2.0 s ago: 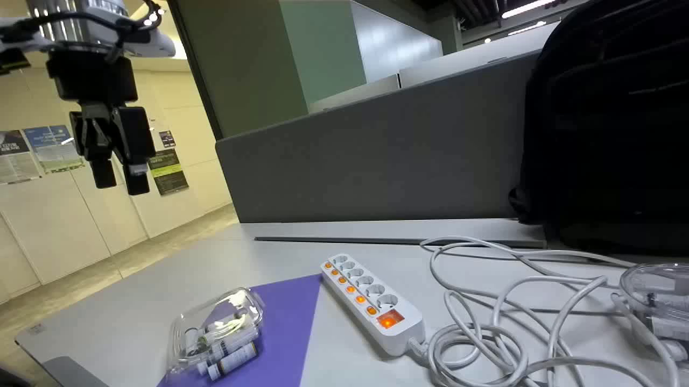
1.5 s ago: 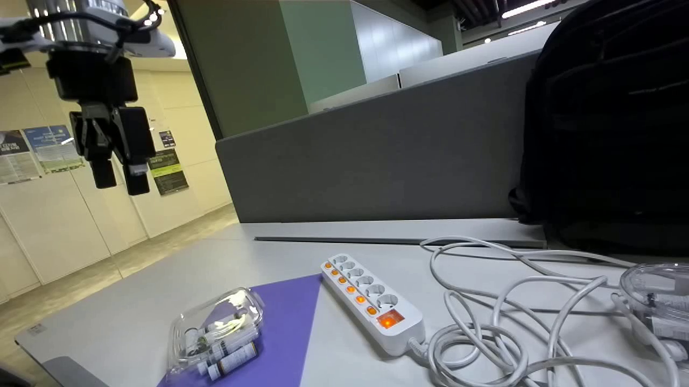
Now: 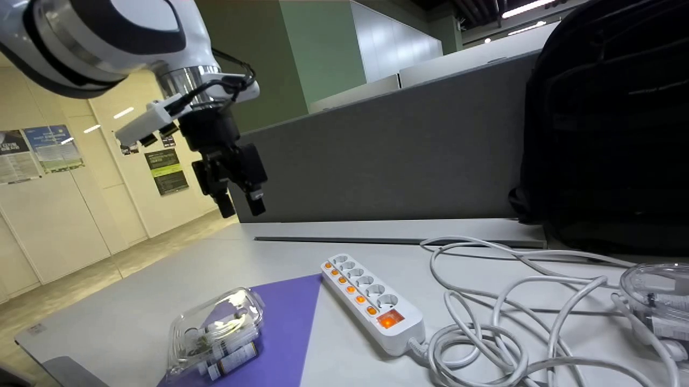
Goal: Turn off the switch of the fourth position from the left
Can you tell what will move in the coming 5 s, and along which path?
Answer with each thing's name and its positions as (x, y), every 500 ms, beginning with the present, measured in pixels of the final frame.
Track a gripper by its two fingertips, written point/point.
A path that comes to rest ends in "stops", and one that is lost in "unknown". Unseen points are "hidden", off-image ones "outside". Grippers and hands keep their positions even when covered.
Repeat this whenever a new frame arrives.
gripper: (259, 211)/(230, 214) (294, 218)/(281, 218) (302, 221)/(301, 221) (318, 229)/(318, 229) (341, 257)/(341, 257) (344, 280)/(344, 280) (344, 281)/(344, 281) (343, 279)/(343, 279) (346, 285)/(346, 284) stops

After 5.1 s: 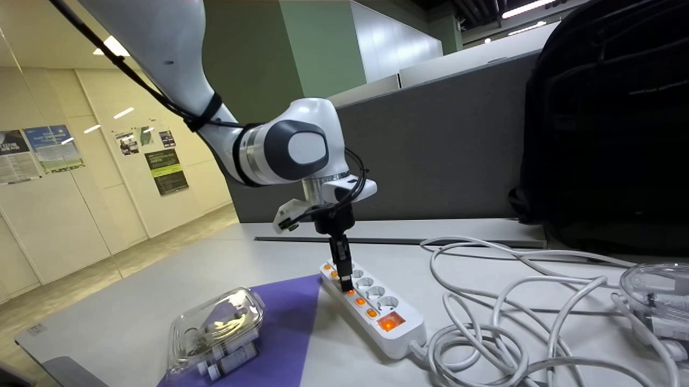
gripper: (349, 289)/(348, 289) (347, 290)/(347, 289) (345, 292)/(345, 292) (348, 290)/(348, 290) (349, 293)/(349, 292) (347, 299)/(347, 299) (353, 297)/(353, 297) (351, 298)/(351, 298) (340, 303)/(340, 303) (347, 300)/(346, 300) (350, 301)/(350, 301)

